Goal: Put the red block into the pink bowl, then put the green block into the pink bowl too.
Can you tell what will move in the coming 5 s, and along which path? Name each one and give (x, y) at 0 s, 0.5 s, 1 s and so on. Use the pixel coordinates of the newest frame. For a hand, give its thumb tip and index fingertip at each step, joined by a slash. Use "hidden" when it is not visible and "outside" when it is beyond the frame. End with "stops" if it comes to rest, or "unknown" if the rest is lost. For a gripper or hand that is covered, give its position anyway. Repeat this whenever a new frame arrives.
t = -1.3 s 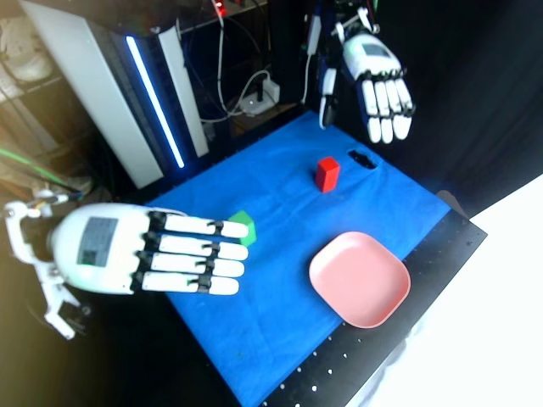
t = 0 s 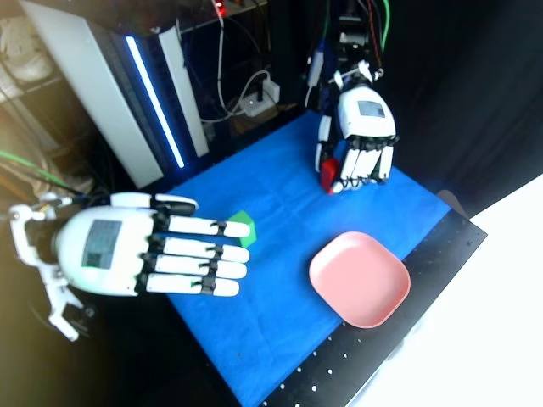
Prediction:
red block: (329, 176) (340, 203) (352, 230) (363, 258) (366, 268) (367, 272) (367, 272) (367, 272) (367, 272) (367, 272) (372, 272)
left robot hand: (196, 207)/(249, 230) (198, 208)/(251, 231) (200, 209)/(252, 232) (202, 209)/(254, 233) (202, 207)/(254, 228) (211, 208)/(264, 222) (224, 215)/(272, 221) (235, 223)/(261, 226) (265, 227)/(289, 227) (329, 221)/(355, 220) (326, 229)/(393, 235)
right robot hand: (319, 170)/(334, 191) (326, 187)/(352, 215) (334, 204)/(369, 239) (341, 221)/(386, 264) (328, 173)/(373, 206) (323, 139)/(374, 161) (321, 129)/(378, 145) (320, 129)/(376, 142) stops

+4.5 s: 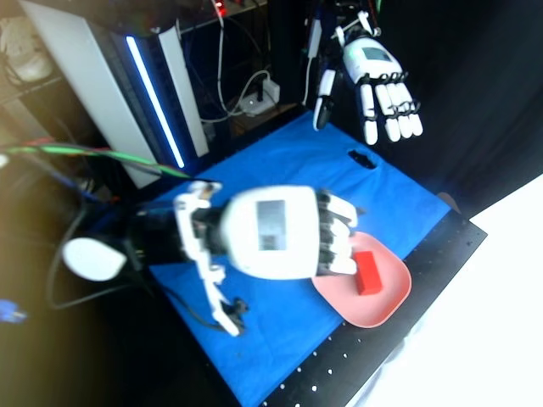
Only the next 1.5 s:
left robot hand: (329, 221)/(355, 220) (326, 229)/(393, 235) (295, 211)/(385, 219) (233, 189)/(304, 199)
right robot hand: (316, 130)/(371, 143) (319, 130)/(373, 144) (321, 127)/(378, 137) (317, 114)/(375, 109)

